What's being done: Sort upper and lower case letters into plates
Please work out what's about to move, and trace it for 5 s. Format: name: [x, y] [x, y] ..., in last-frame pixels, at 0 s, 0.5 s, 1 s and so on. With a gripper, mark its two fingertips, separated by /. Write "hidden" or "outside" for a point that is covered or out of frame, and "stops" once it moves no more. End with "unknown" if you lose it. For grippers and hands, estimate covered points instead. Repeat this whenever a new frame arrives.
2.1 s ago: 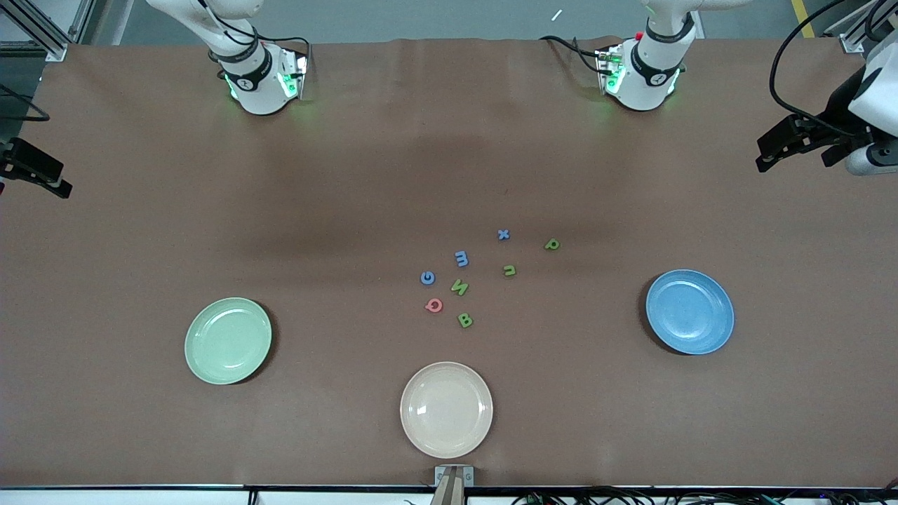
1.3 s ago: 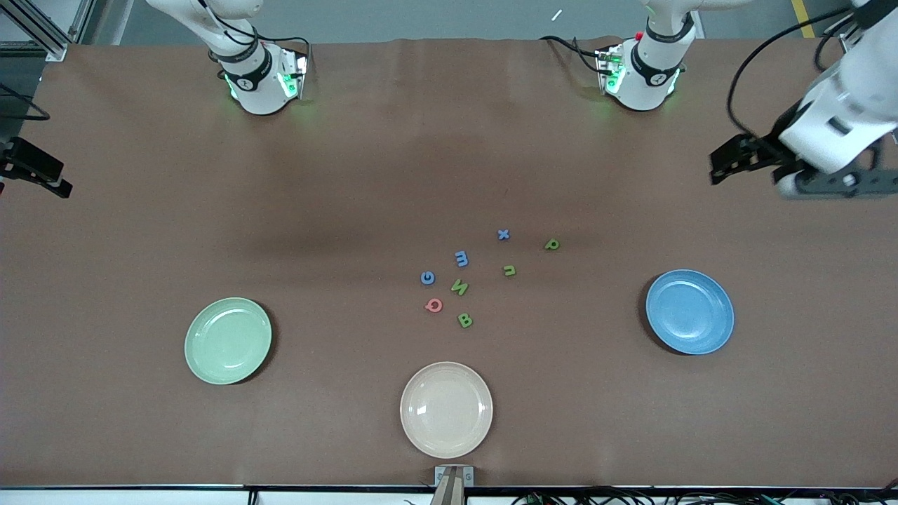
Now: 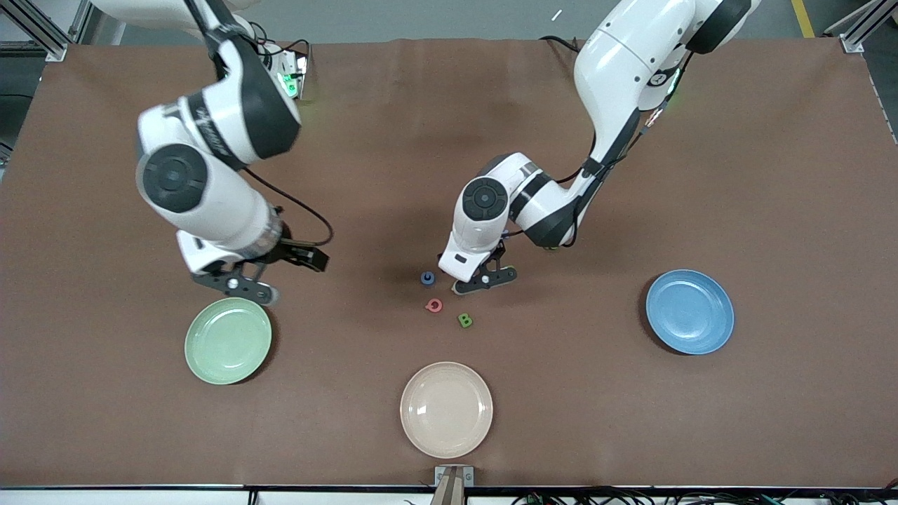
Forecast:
robot's left gripper: [454, 270]/[481, 263] [457, 268]/[478, 263] [452, 265]/[472, 260] [458, 267]/[468, 264] [509, 282]/[520, 277] [595, 311]/[606, 305] [665, 318]/[674, 311] [687, 315]/[696, 309] [671, 320]/[700, 304] [582, 314]/[610, 293] [511, 292]/[535, 280]
robot's right gripper: [275, 253]/[319, 267] [324, 275]/[363, 289] [365, 285]/[403, 294] [378, 279]/[416, 287] [370, 290]/[406, 299] [401, 272]/[435, 278] [411, 264]/[441, 269] [412, 268]/[441, 273] [412, 273]/[436, 277] [415, 278]/[428, 281] [384, 300]/[398, 302]

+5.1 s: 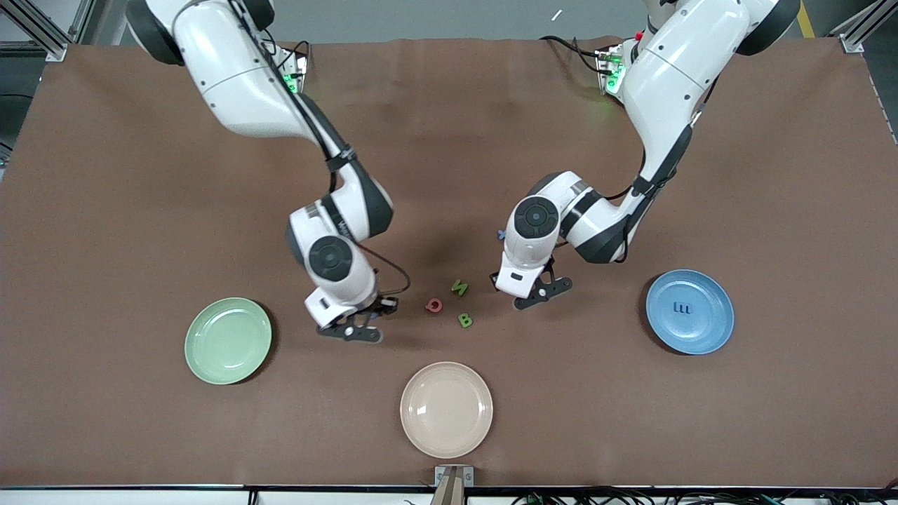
robot's left gripper: [505, 287]/[530, 276] [496, 280]/[519, 271] [503, 276]/[513, 272] [531, 294]/[541, 290] [638, 312]/[649, 309] [693, 314]/[704, 310] [686, 322]/[713, 312] [637, 306]/[668, 292] [582, 288]/[605, 268] [539, 265]/[561, 248] [539, 255]/[560, 240]
robot's right gripper: [361, 313]/[375, 314] [273, 346]/[287, 344] [223, 341]/[237, 340] [200, 337]/[221, 334] [239, 341]/[271, 342] [351, 323]/[382, 333] [413, 311]/[443, 321] [412, 308]/[441, 315] [421, 312]/[433, 314] [421, 313]/[425, 314] [410, 306]/[435, 312]

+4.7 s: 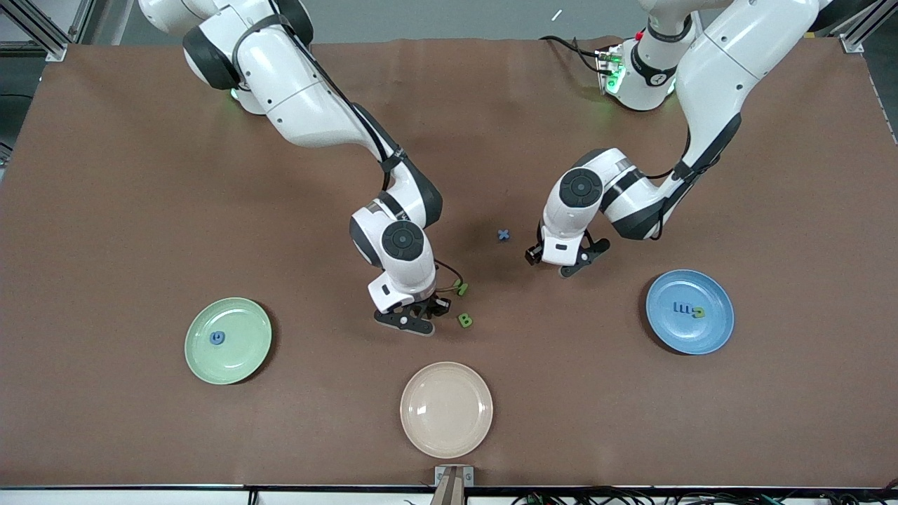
red letter Q: hidden [434, 304] [434, 304] [434, 304] [413, 309] [349, 324] [284, 338] [236, 349] hidden hidden [253, 351]
robot's left gripper: [536, 260]/[559, 244] [541, 253]/[561, 238] [543, 252]/[560, 237] [544, 251]/[562, 237] [544, 251]/[561, 237] [546, 250]/[557, 242] [556, 264]/[566, 256] [647, 293]/[660, 285] [699, 301]/[714, 293] [653, 301]/[684, 291] [546, 267]/[576, 257]
robot's right gripper: [417, 312]/[429, 315] [413, 302]/[437, 308] [419, 294]/[443, 300] [420, 294]/[440, 300] [423, 296]/[436, 299] [407, 310]/[421, 314] [307, 337]/[322, 338] [218, 340]/[233, 338] [220, 338]/[251, 332] [310, 319]/[341, 322] [397, 289]/[424, 301]

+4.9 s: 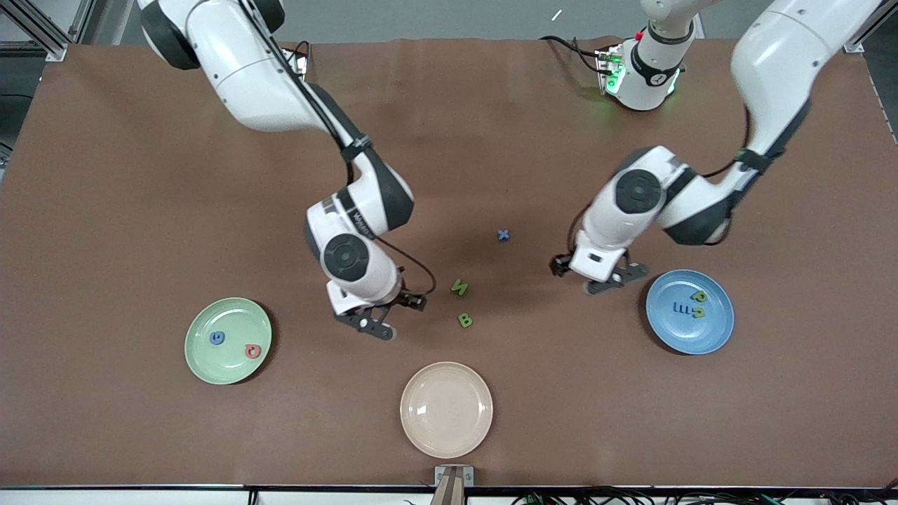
robot's left gripper: [564, 275]/[594, 264] [512, 256]/[539, 247] [491, 256]/[515, 245] [489, 248]/[512, 237] [492, 241]/[513, 231] [493, 238]/[514, 229] [493, 235]/[513, 228] [492, 237]/[510, 232] [496, 238]/[509, 234] [501, 244]/[511, 242] [517, 272]/[527, 268]
robot's right gripper: [385, 294]/[413, 305] [428, 276]/[453, 290] [436, 283]/[460, 297] [444, 280]/[467, 293] [453, 283]/[464, 289] [431, 292]/[443, 298] [349, 319]/[364, 323] [248, 346]/[265, 345] [208, 345]/[224, 342] [208, 345]/[240, 338] [254, 356]/[295, 348]

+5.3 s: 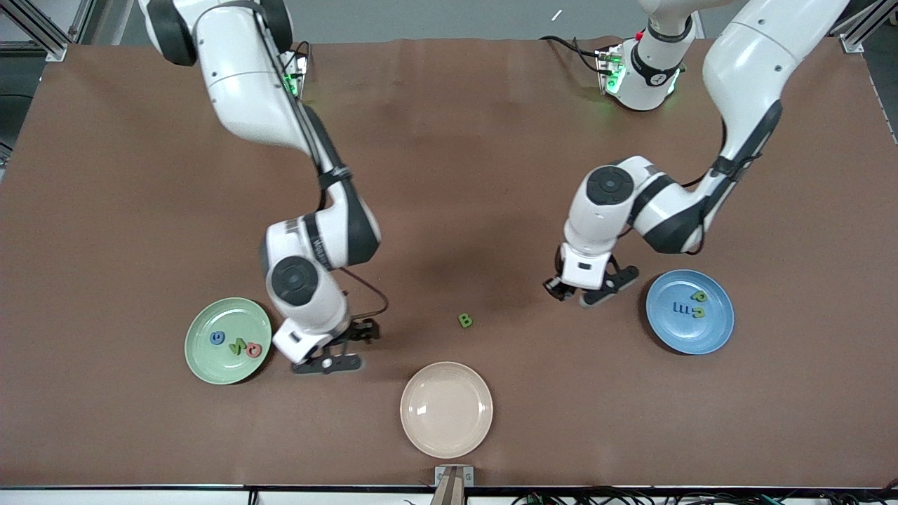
robot's left gripper: [561, 298]/[570, 292] [651, 327]/[659, 320] [683, 323]/[692, 316] [682, 314]/[694, 308] [696, 318]/[731, 300] [747, 305]/[794, 295] [833, 265]/[889, 256] [832, 244]/[895, 236] [816, 217]/[880, 208] [792, 193]/[851, 184] [785, 184]/[841, 176]
robot's right gripper: [327, 343]/[368, 340] [422, 326]/[462, 323] [443, 324]/[480, 318] [448, 329]/[483, 322] [451, 332]/[475, 327] [462, 333]/[463, 332] [449, 336]/[451, 336] [450, 320]/[478, 320] [452, 318]/[471, 317] [439, 325]/[449, 326] [346, 349]/[358, 347]

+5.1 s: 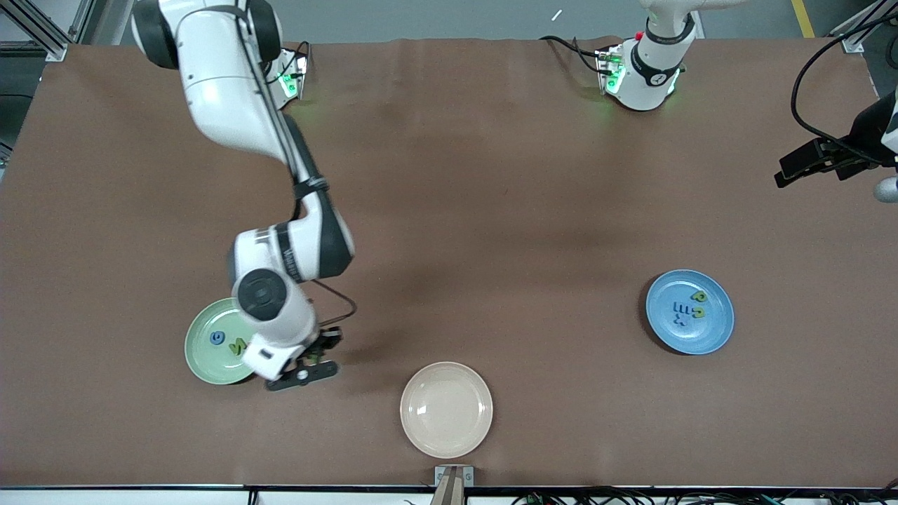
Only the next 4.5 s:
robot's right gripper: [309, 354]/[321, 351] [233, 340]/[244, 335] [219, 331]/[248, 318] [148, 346]/[194, 328] [110, 300]/[166, 297] [77, 243]/[134, 243] [85, 207]/[142, 207] [59, 206]/[120, 205] [28, 205]/[93, 204] [23, 195]/[87, 196]

